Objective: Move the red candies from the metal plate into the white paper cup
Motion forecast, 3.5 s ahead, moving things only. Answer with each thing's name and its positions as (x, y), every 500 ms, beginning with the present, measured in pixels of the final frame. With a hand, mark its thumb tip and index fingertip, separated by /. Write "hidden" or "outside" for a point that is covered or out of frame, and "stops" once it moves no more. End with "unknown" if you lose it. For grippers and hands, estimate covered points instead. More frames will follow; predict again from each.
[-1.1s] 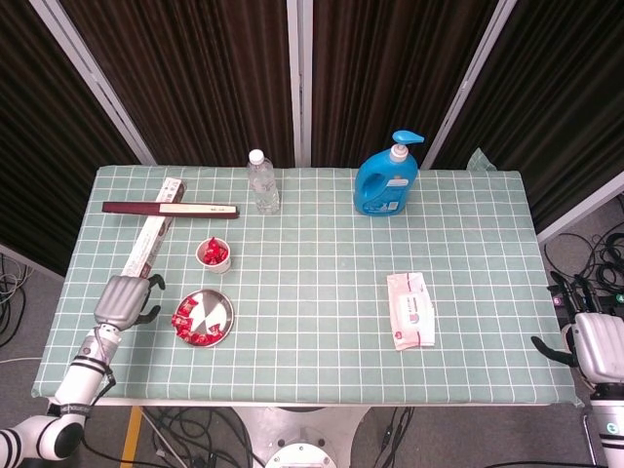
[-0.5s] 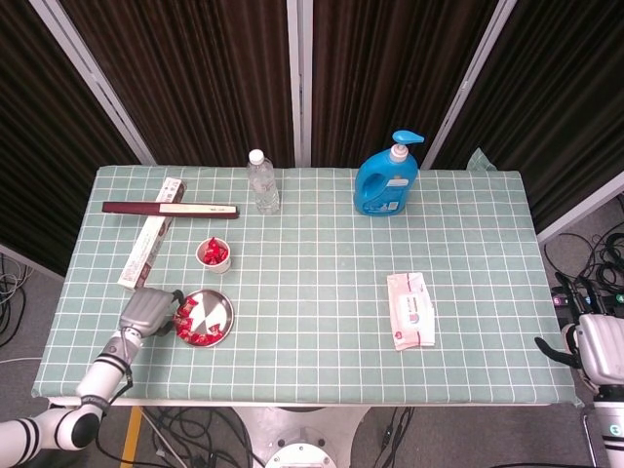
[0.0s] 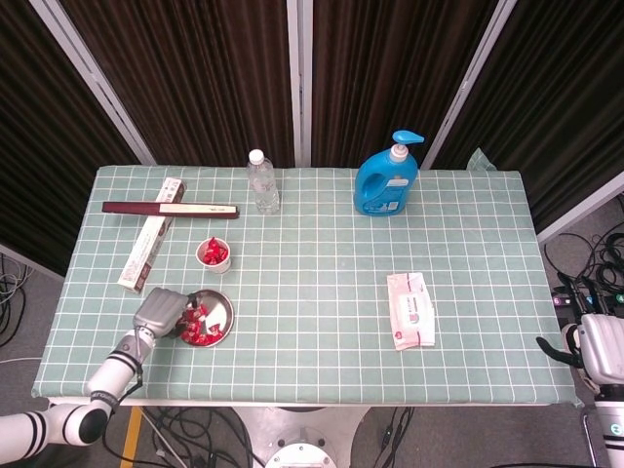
red wrapped candy: (197, 312) (200, 313) (200, 312) (204, 300) (211, 284) (226, 256) (220, 251) (216, 248)
left robot hand: (185, 323)/(195, 305) (193, 321)/(203, 304) (196, 318)/(204, 304) (200, 306)/(206, 293) (208, 290)/(212, 277) (224, 262)/(228, 249) (218, 257)/(221, 243) (215, 257)/(217, 240)

